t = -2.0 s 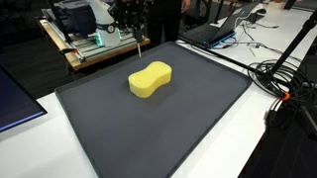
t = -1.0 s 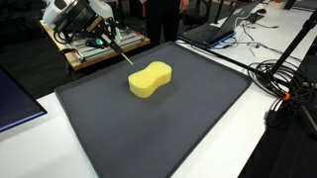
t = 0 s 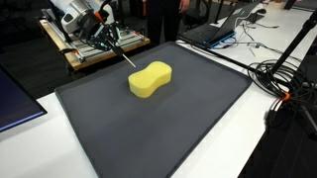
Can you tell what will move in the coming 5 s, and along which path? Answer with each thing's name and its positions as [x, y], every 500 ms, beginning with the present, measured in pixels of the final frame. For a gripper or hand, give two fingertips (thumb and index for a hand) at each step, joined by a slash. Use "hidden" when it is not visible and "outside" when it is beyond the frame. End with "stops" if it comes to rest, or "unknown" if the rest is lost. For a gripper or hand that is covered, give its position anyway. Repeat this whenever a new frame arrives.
thin stick with black handle: [125, 56] [132, 51] [139, 45] [147, 41] [155, 38] [162, 35] [171, 32] [174, 30] [175, 31] [173, 38] [170, 46]
human hand on the right: [180, 9]/[180, 12] [180, 9]/[180, 13] [181, 9]/[180, 13] [181, 9]/[181, 13] [182, 9]/[181, 13] [182, 9]/[182, 13] [184, 8]/[185, 12] [187, 3]/[188, 5] [186, 6]/[186, 10] [188, 6]/[189, 9] [188, 8]/[188, 12]
human hand on the left: [146, 0]/[144, 2] outside outside outside outside [147, 1]/[145, 3] [148, 1]/[146, 4] [149, 1]/[147, 4] [151, 1]/[149, 3] [151, 1]/[150, 3] [151, 9]/[150, 14]
gripper: [120, 54]/[122, 52] [127, 54]/[129, 52] [136, 43]/[138, 42] [147, 33]/[149, 33] [159, 30]/[161, 31] [164, 29]/[165, 30] [172, 27]/[173, 27] [174, 24]/[176, 24] [175, 23]/[177, 24] [174, 29]/[177, 29] [169, 40]/[172, 40]

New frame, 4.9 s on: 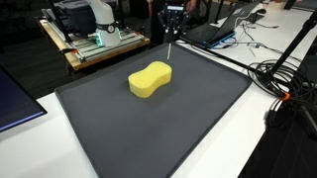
thin stick with black handle: [169, 46] [175, 44] [179, 44] [171, 48] [155, 50] [143, 47] [141, 43] [133, 43] [126, 43] [118, 40] [112, 37]
human hand on the right: [187, 8]/[188, 12] [189, 7]/[190, 10] [188, 4]/[189, 7] [186, 4]/[188, 7] [182, 6]/[182, 10] [178, 8]/[177, 12] [176, 7]/[175, 11] [173, 6]/[172, 10] stops
human hand on the left: [151, 10]/[151, 15] [149, 1]/[147, 4] [147, 1]/[146, 3] [146, 1]/[144, 3] [143, 1]/[142, 4] [141, 2]/[140, 5] outside [137, 3]/[136, 6] stops
gripper: [169, 40]/[171, 40] [174, 37]/[176, 38] [178, 37]/[180, 37] [171, 41]/[172, 42] [155, 44]/[155, 44] [141, 41]/[142, 42] [140, 34]/[141, 34] [129, 36]/[130, 36] [124, 36]/[124, 36] [110, 34]/[111, 34] [109, 29]/[110, 30]

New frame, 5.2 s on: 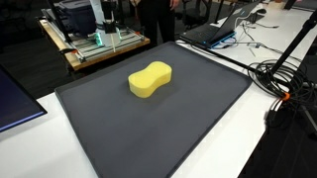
thin stick with black handle: [112, 37] [118, 50] [123, 57] [129, 55] [140, 45] [151, 35] [155, 30] [153, 33] [151, 39] [155, 48] [159, 56]
human hand on the right: [171, 6]/[170, 10] [171, 6]/[170, 10] [170, 7]/[170, 11] [173, 8]/[172, 12] [179, 9]/[178, 12] [185, 9]/[184, 13] [186, 9]/[185, 13] [184, 9]/[183, 13] stops
human hand on the left: [137, 3]/[135, 6] outside outside outside outside outside outside outside outside outside [147, 0]/[145, 2]
gripper: [109, 31]/[109, 31] [112, 46]/[111, 46] [128, 54]/[126, 54] [124, 49]/[122, 49] [135, 41]/[133, 41] [151, 29]/[150, 29] [155, 24]/[154, 24] [152, 26]/[151, 25] [150, 34]/[149, 34] [157, 46]/[157, 46] [160, 55]/[159, 55]

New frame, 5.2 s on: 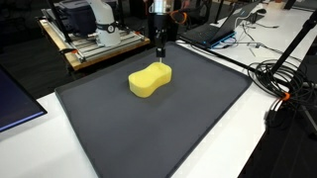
thin stick with black handle: [161, 59] [161, 61] [160, 62] [160, 63] [161, 60] [163, 54] [163, 46] [164, 41] [163, 44] [161, 50] [163, 49]
gripper: [160, 55]/[160, 56] [160, 57]/[159, 57] [160, 58]/[159, 59] [160, 59]/[159, 60] [160, 58]/[159, 59] [161, 52]/[160, 53] [164, 40]/[163, 41] [165, 33]/[164, 33] [164, 40]/[164, 40] [162, 45]/[162, 45] [165, 45]/[165, 44]

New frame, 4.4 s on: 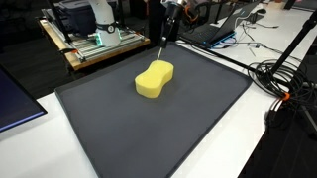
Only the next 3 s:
thin stick with black handle: [160, 50] [162, 50] [162, 46] [161, 40] [160, 34] [150, 29] [142, 25]
gripper: [162, 45]/[162, 45] [166, 45]/[166, 45] [161, 43]/[161, 43] [165, 39]/[164, 39] [160, 28]/[158, 29] [147, 24]/[146, 25] [139, 19]/[137, 20]

